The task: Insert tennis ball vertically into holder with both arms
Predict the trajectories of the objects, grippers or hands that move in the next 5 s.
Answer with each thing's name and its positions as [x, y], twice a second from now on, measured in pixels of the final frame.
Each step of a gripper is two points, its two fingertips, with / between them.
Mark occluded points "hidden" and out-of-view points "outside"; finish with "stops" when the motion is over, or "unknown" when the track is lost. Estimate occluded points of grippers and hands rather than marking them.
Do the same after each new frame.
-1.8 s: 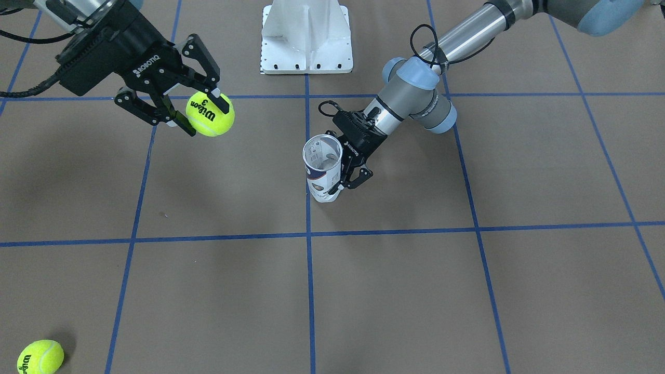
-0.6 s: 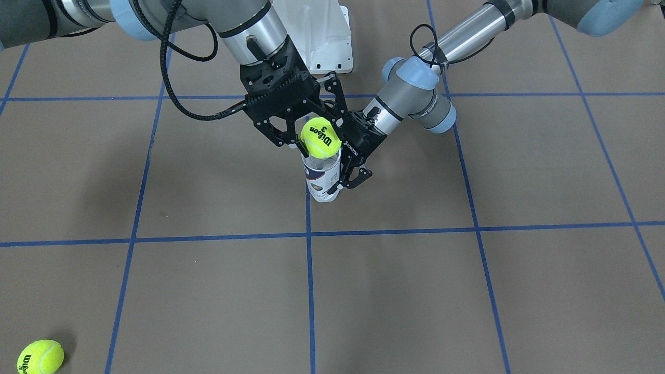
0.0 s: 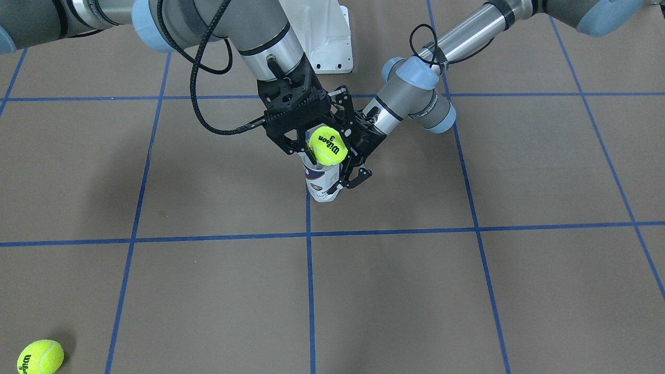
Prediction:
robot's right gripper: [346, 148]/[316, 162] [339, 151]/[310, 164] [336, 150]/[307, 163] [338, 144]/[309, 156] [343, 135]/[301, 153] [343, 130]/[300, 150] [343, 129]/[299, 149] [341, 132]/[301, 150] [325, 143]/[321, 145] [319, 146]/[319, 146] [316, 150]/[316, 150]

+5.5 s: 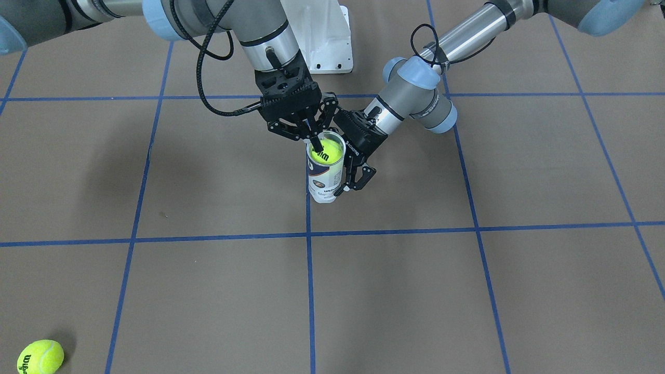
robot's right gripper: [319, 150]/[319, 150] [321, 149]/[321, 149] [323, 146]/[323, 146] [323, 147]/[323, 147] [322, 144]/[321, 144] [283, 166]/[247, 178] [160, 234]/[106, 243] [62, 283]/[3, 294] [40, 317]/outside [49, 333]/outside [56, 340]/[0, 352]

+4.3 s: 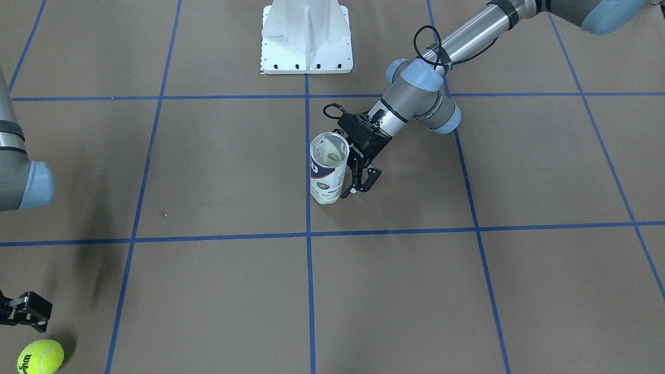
yellow tennis ball: [40, 358] [40, 358] [40, 358] [40, 358] [40, 358] [40, 362] [53, 360] [129, 298] [204, 236] [271, 180] [289, 161]
robot's right gripper: [41, 327]/outside [54, 338]/outside [60, 343]/[4, 355] [68, 349]/[13, 361] [65, 349]/[10, 361] [62, 352]/[14, 362] [61, 369]/outside [98, 353]/[53, 364] [203, 252]/[162, 260] [294, 168]/[258, 177] [318, 142]/[283, 151]

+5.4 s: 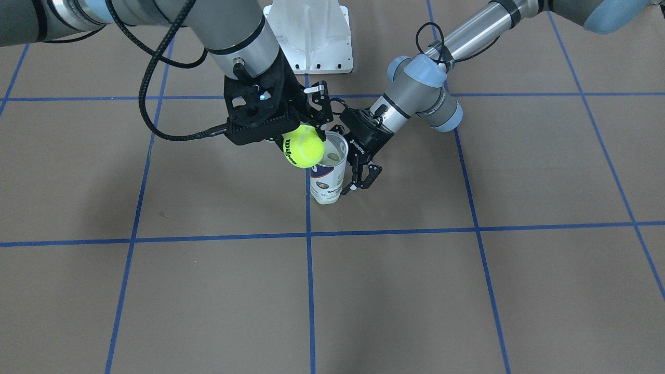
yellow tennis ball: [303, 146] [312, 144] [320, 141] [328, 138] [328, 146] [328, 154] [328, 159] [328, 162] stops
robot's left gripper: [341, 193]/[317, 167] [341, 191]/[318, 164] [342, 191]/[319, 164] [343, 191]/[320, 164] [344, 192]/[321, 165] [345, 192]/[322, 165] [345, 192]/[322, 165] [347, 192]/[324, 165] [360, 185]/[336, 159] [383, 170]/[358, 143] [464, 200]/[423, 178]
robot's right gripper: [321, 138]/[287, 148] [326, 137]/[292, 146] [338, 133]/[306, 143] [343, 131]/[312, 141] [344, 131]/[312, 140] [347, 128]/[309, 139] [350, 123]/[306, 137] [350, 120]/[305, 135] [348, 119]/[301, 135] [316, 127]/[266, 142] [182, 170]/[130, 182]

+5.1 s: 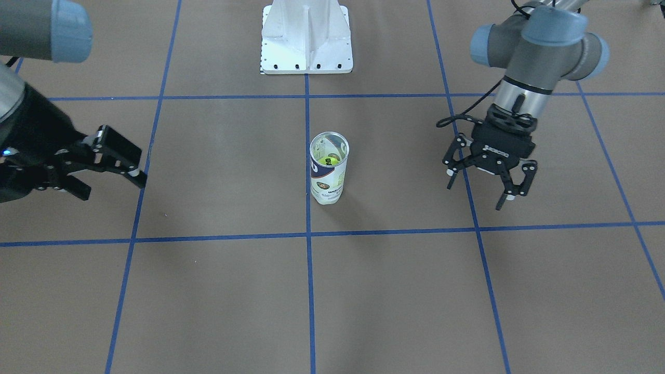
robot's left gripper: [493, 207]/[450, 187] [604, 200]/[554, 192] outside/[634, 192] outside/[664, 192] outside/[664, 179] outside outside stops
robot's right gripper: [145, 182]/[93, 194] [17, 217]/outside outside outside outside outside outside outside outside outside outside

